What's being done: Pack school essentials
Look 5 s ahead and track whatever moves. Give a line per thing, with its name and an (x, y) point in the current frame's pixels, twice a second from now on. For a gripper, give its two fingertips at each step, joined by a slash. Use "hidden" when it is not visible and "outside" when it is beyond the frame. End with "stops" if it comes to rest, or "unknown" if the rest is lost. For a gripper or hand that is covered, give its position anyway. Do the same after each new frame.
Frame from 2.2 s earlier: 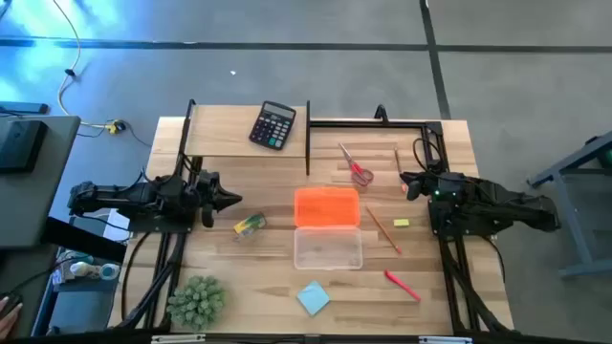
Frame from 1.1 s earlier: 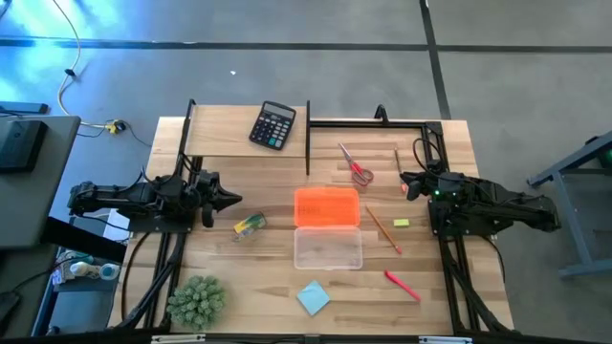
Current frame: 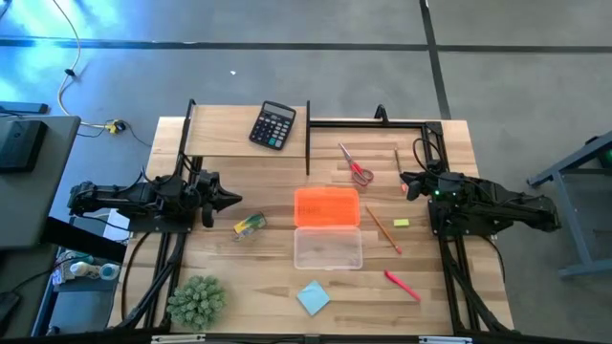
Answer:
robot's left gripper: (242, 200)/(242, 200) (242, 200)/(242, 200) (242, 198)/(242, 198) (240, 193)/(240, 193) (233, 185)/(233, 185) (238, 183)/(238, 183) (237, 177)/(237, 177) (231, 178)/(231, 178) (232, 179)/(232, 179) (236, 186)/(238, 192) (245, 196)/(250, 208)
robot's right gripper: (401, 175)/(403, 174) (401, 175)/(403, 174) (401, 175)/(403, 174) (401, 175)/(403, 174) (401, 175)/(403, 174) (401, 175)/(403, 174) (400, 176)/(402, 175) (395, 170)/(396, 169) (398, 171)/(400, 170) (408, 156)/(411, 155) (409, 157)/(412, 156)

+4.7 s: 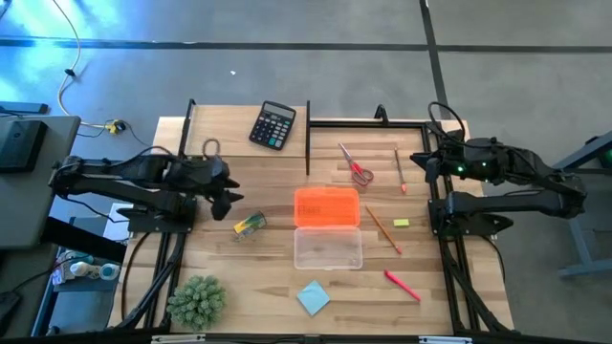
yellow and green crayon box: (250, 226) (250, 226) (250, 226) (250, 226) (250, 226) (275, 220) (301, 214) (327, 207) (328, 223) (336, 218) (343, 214)
robot's left gripper: (240, 188)/(244, 198) (249, 203)/(254, 215) (253, 211)/(258, 223) (251, 220)/(255, 229) (255, 227)/(256, 231) (285, 206)/(286, 211) (306, 189)/(308, 194) (323, 208)/(324, 212) (326, 222)/(327, 226) (341, 217)/(341, 220) (349, 216)/(349, 218)
robot's right gripper: (409, 157)/(412, 155) (410, 158)/(412, 156) (410, 158)/(413, 157) (410, 158)/(413, 157) (411, 156)/(414, 155) (411, 156)/(414, 155) (411, 156)/(414, 155) (413, 159)/(416, 158) (396, 179)/(398, 178) (376, 193)/(377, 193) (367, 198)/(370, 203)

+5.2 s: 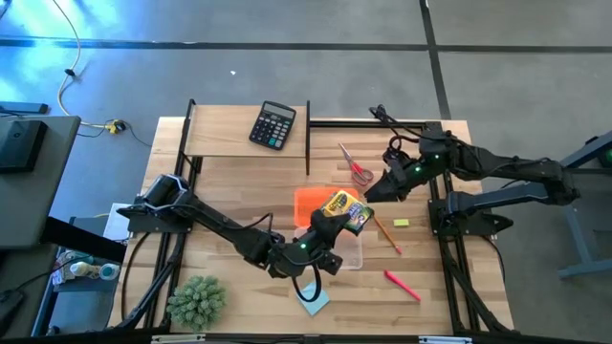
yellow and green crayon box: (346, 212) (347, 211) (348, 207) (348, 207) (348, 208) (349, 206) (348, 193) (348, 174) (351, 183) (342, 211) (326, 241)
robot's left gripper: (350, 217)/(350, 219) (351, 212)/(351, 214) (352, 211)/(352, 213) (352, 211)/(352, 214) (350, 211)/(351, 217) (350, 210)/(352, 219) (341, 217)/(348, 231) (346, 236)/(352, 254) (324, 222)/(327, 237) (290, 191)/(294, 205) (284, 201)/(288, 210)
robot's right gripper: (364, 195)/(367, 200) (357, 204)/(360, 210) (358, 206)/(360, 209) (358, 205)/(360, 208) (358, 205)/(359, 208) (358, 205)/(360, 208) (356, 188)/(357, 190) (356, 170)/(357, 169) (360, 180)/(362, 176) (345, 217)/(346, 213) (329, 241)/(330, 237)

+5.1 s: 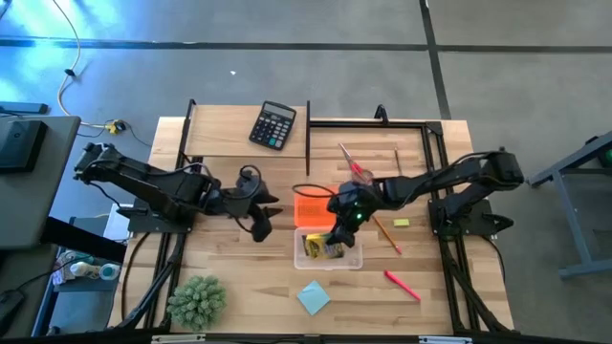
robot's right gripper: (327, 244)/(328, 240) (318, 250)/(321, 247) (318, 250)/(321, 246) (319, 250)/(322, 247) (319, 250)/(323, 247) (319, 251)/(324, 246) (320, 249)/(326, 244) (323, 243)/(328, 237) (329, 222)/(336, 217) (349, 192)/(358, 189) (375, 178)/(385, 177)

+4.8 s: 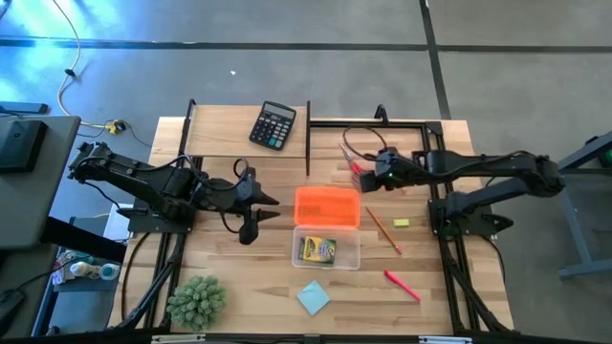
brown pencil with red eraser cap: (400, 170) (400, 170) (400, 170) (400, 170) (400, 170) (400, 171) (400, 171) (400, 172) (393, 174) (377, 169) (355, 184)
robot's right gripper: (364, 181)/(374, 180) (385, 179)/(396, 179) (395, 184)/(407, 185) (397, 184)/(408, 186) (399, 186)/(408, 188) (402, 189)/(407, 190) (404, 190)/(406, 190) (403, 191)/(405, 191) (397, 193)/(398, 193) (382, 185)/(383, 185) (366, 206)/(366, 205)

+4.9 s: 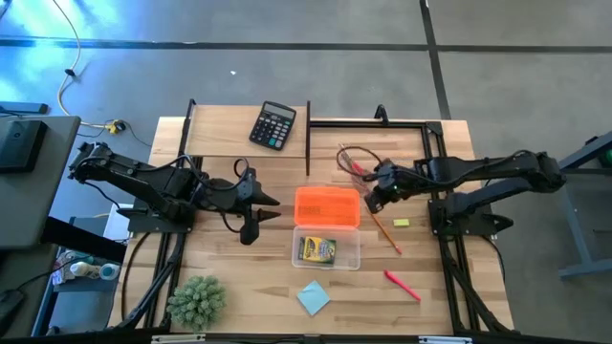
brown pencil with red eraser cap: (358, 177) (347, 214) (338, 235) (333, 239) stops
robot's left gripper: (280, 206)/(281, 215) (279, 209)/(280, 218) (279, 212)/(279, 221) (279, 214)/(279, 223) (279, 214)/(279, 223) (279, 213)/(279, 222) (279, 213)/(279, 222) (279, 213)/(279, 222) (280, 207)/(280, 219) (282, 214)/(282, 226) (291, 228)/(291, 243)
robot's right gripper: (369, 198)/(370, 197) (350, 238)/(350, 238) (350, 244)/(350, 243) (346, 234)/(346, 233) (351, 238)/(351, 237) (350, 235)/(351, 234) (350, 237)/(351, 231) (348, 230)/(350, 224) (354, 214)/(358, 209) (362, 219)/(367, 214) (362, 220)/(367, 215)

